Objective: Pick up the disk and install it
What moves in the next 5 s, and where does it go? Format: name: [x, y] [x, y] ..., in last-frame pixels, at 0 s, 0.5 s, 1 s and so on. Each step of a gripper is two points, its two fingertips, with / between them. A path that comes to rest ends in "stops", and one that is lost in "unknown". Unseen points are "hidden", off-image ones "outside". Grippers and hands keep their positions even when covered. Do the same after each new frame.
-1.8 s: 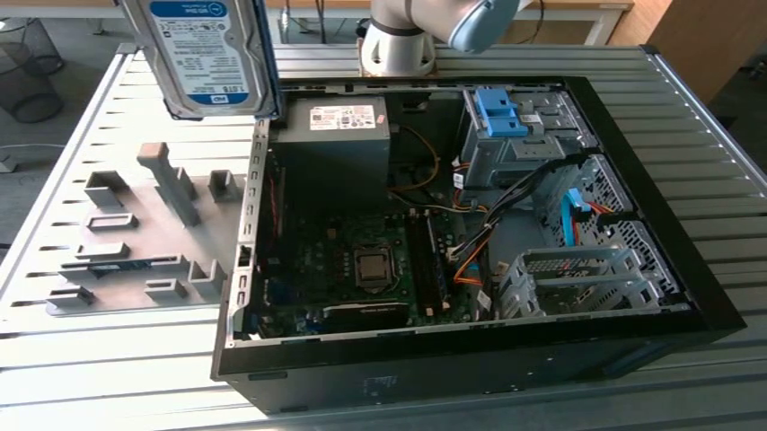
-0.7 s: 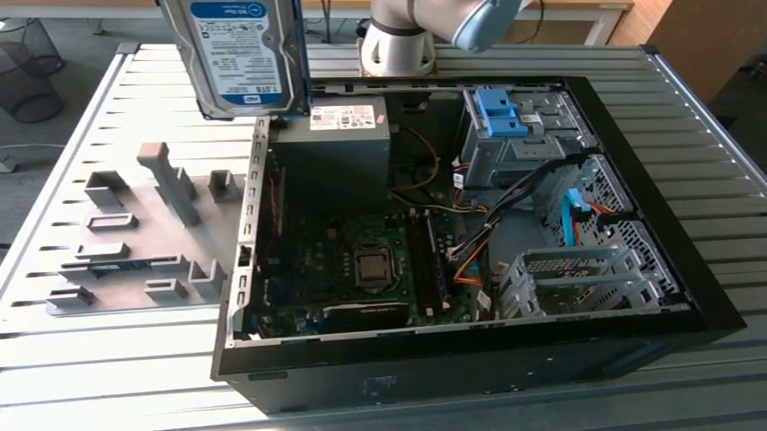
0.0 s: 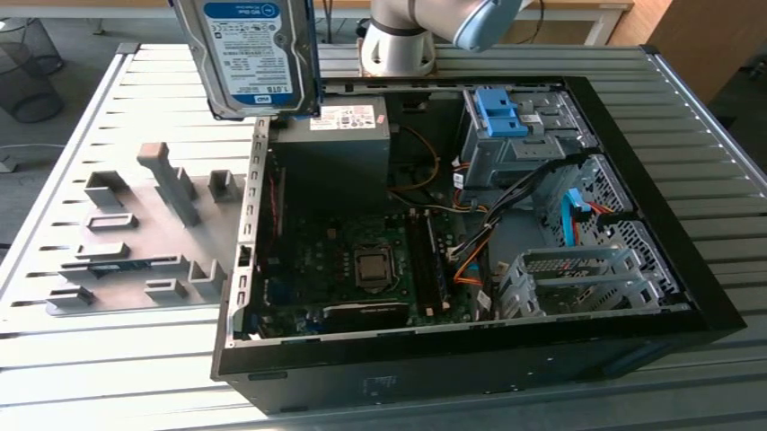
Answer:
hard disk in blue caddy: [248, 47] [248, 47] [248, 47] [248, 47] [248, 48] [248, 50] [246, 54] [250, 55] [258, 55] [270, 55] [285, 55]
gripper: outside outside outside outside outside outside outside/[195, 4] outside/[197, 6] outside/[206, 6] outside/[220, 6] outside/[237, 6]

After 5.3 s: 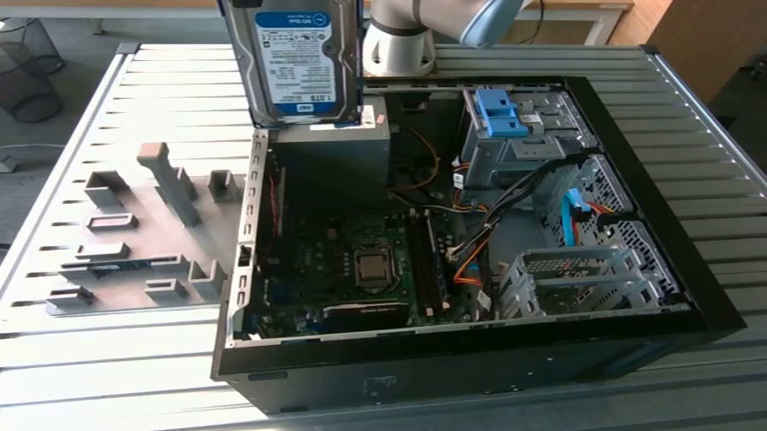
hard disk in blue caddy: [295, 55] [314, 55] [333, 55] [351, 56] [364, 57] [368, 60] [369, 66] [379, 69] [391, 71] [407, 71] [423, 71]
gripper: outside/[249, 6] outside/[270, 7] outside/[291, 7] outside/[309, 7] outside/[328, 7] outside/[328, 11] [329, 2]/[329, 18] [333, 6]/[333, 23] [354, 7]/[355, 23] [380, 7]/[382, 24] [385, 7]/[387, 24]

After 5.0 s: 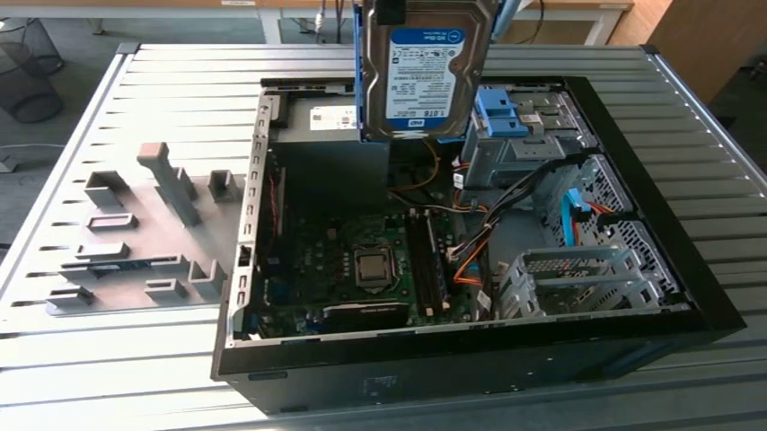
hard disk in blue caddy: [423, 71] [424, 71] [425, 71] [427, 74] [429, 84] [433, 100] [438, 113] [450, 115] [466, 119] [474, 127] [480, 142]
gripper: [385, 7]/[387, 24] [387, 7]/[390, 23] [387, 7]/[390, 23] [387, 10]/[390, 27] [390, 25]/[393, 43] [393, 45]/[396, 65] [395, 60]/[399, 82] [405, 62]/[409, 84] [428, 64]/[434, 86] [432, 75]/[439, 98] [437, 90]/[443, 115]

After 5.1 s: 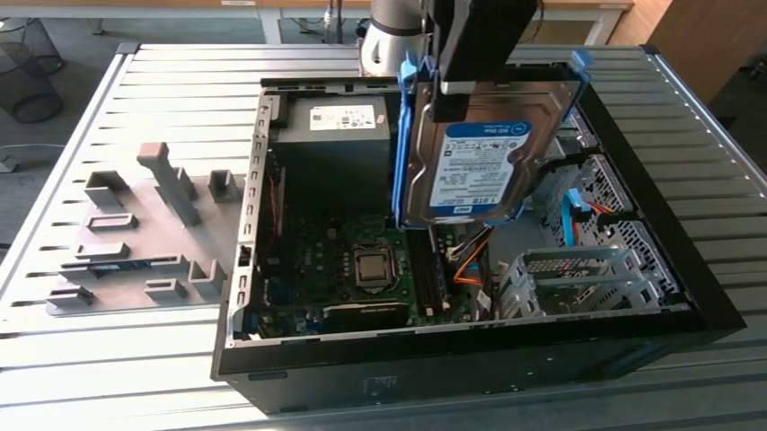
hard disk in blue caddy: [482, 145] [482, 144] [485, 150] [489, 158] [493, 163] [496, 168] [505, 173] [520, 176] [536, 180] [552, 183] [569, 186]
gripper: [438, 93]/[444, 118] [438, 93]/[445, 119] [441, 98]/[447, 126] [444, 108]/[451, 136] [449, 112]/[456, 140] [451, 118]/[459, 148] [457, 122]/[465, 151] [480, 121]/[490, 151] [495, 130]/[506, 160] [507, 140]/[519, 172] [533, 143]/[546, 175]

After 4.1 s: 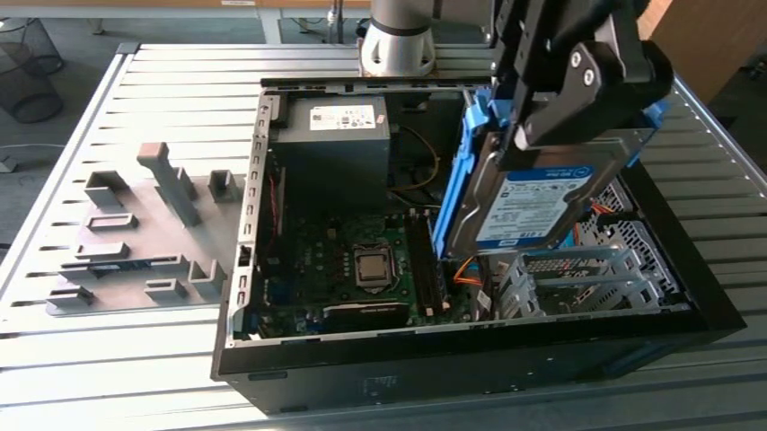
hard disk in blue caddy: [539, 181] [556, 183] [572, 186] [589, 189] [605, 192] [619, 192] [628, 193] [629, 193] [634, 195] stops
gripper: [497, 133]/[508, 164] [512, 141]/[524, 173] [538, 144]/[552, 176] [563, 146]/[578, 177] [582, 147]/[599, 178] [600, 149]/[617, 180] [606, 150]/[624, 181] [607, 150]/[625, 181] [612, 153]/[630, 184] [614, 156]/[631, 187] [615, 160]/[632, 190]

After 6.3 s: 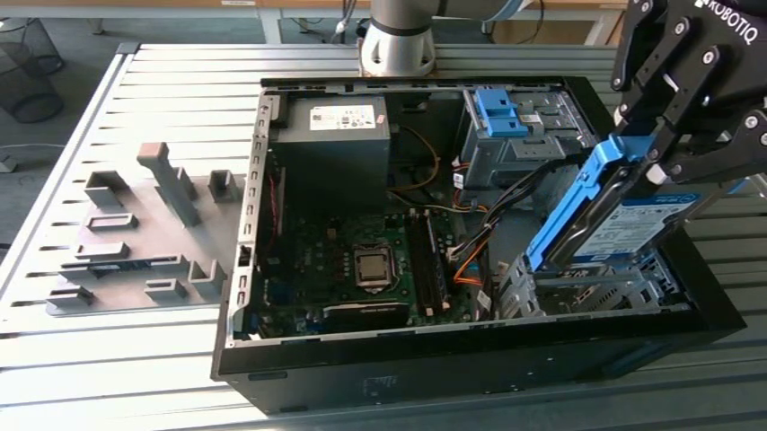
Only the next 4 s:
hard disk in blue caddy: [633, 201] [630, 203] [627, 205] [624, 207] [623, 209] stops
gripper: [613, 162]/[629, 191] [611, 164]/[627, 193] [609, 166]/[624, 195] [607, 168]/[622, 197] [606, 170]/[621, 199] [606, 170]/[621, 199] [608, 169]/[622, 198] [607, 171]/[621, 200] [604, 175]/[618, 204]

